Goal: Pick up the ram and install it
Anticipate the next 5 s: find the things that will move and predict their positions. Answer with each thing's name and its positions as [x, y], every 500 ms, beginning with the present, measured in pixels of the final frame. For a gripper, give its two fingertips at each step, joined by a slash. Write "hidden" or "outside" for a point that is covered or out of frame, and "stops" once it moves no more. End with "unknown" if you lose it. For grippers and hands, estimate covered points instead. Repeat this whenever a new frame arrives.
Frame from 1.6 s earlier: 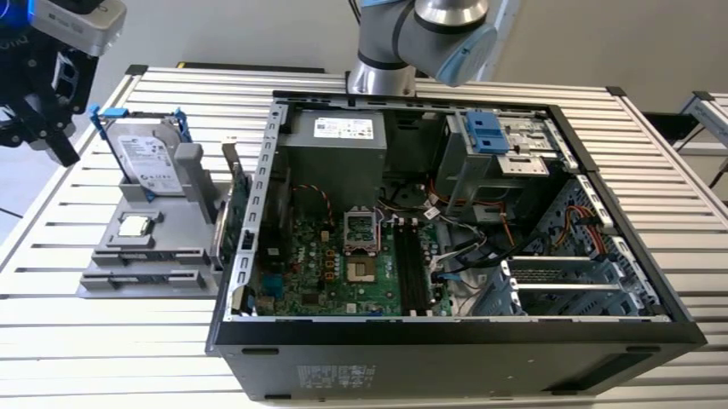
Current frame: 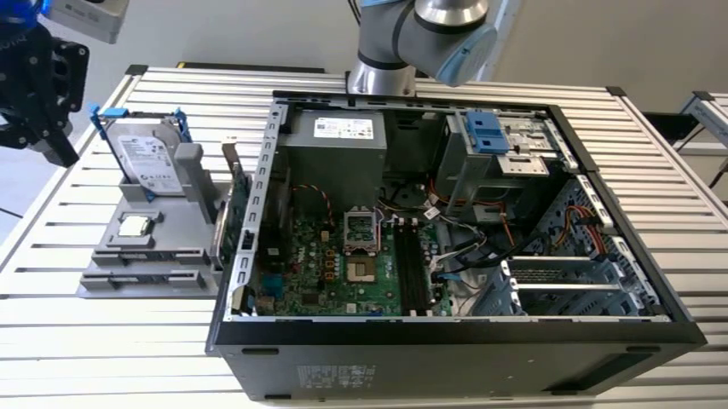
gripper: [65, 161]/[65, 161] [65, 162]/[65, 162] [67, 162]/[67, 162] [69, 162]/[69, 162] [71, 162]/[71, 162] [74, 159]/[74, 159] [74, 159]/[74, 159] [78, 144]/[62, 168] [86, 119]/[43, 183] stops

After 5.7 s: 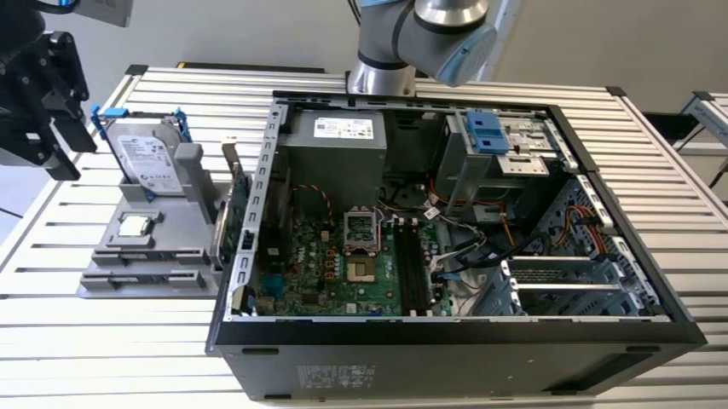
gripper: [89, 125]/[50, 189] [91, 128]/[52, 192] [93, 130]/[54, 195] [94, 133]/[56, 197] [95, 134]/[57, 198] [97, 138]/[60, 202] [99, 142]/[63, 205] [101, 145]/[66, 209] [103, 149]/[69, 213] [106, 154]/[73, 217] [108, 157]/[76, 221]

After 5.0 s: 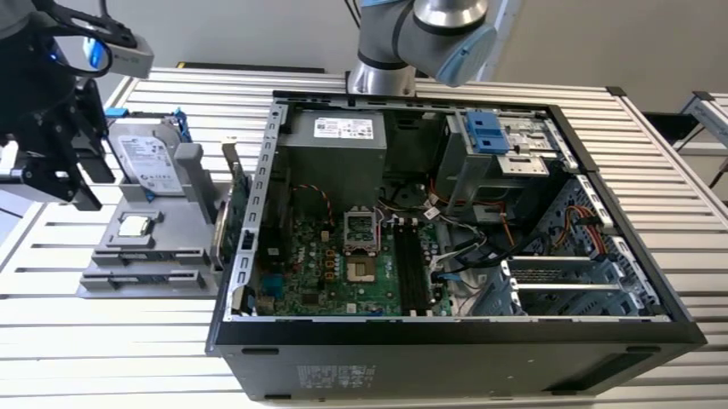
gripper: [108, 157]/[76, 221] [110, 161]/[78, 224] [111, 163]/[80, 226] [113, 166]/[82, 228] [114, 169]/[84, 231] [116, 172]/[86, 234] [117, 174]/[88, 236] [119, 176]/[90, 238] [120, 179]/[91, 240] stops

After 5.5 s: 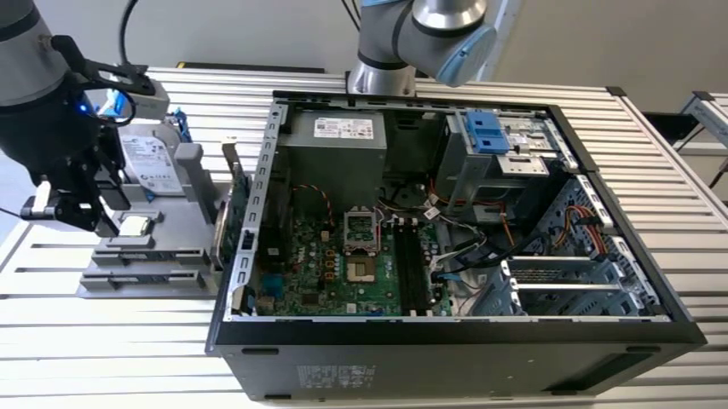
gripper: [124, 186]/[97, 247] [126, 189]/[99, 250] [128, 193]/[102, 253] [130, 197]/[105, 257] [131, 202]/[106, 262] [131, 208]/[105, 270] [131, 214]/[106, 277] [133, 218]/[108, 281] [134, 221]/[111, 283] [135, 223]/[113, 285] [137, 226]/[115, 288]

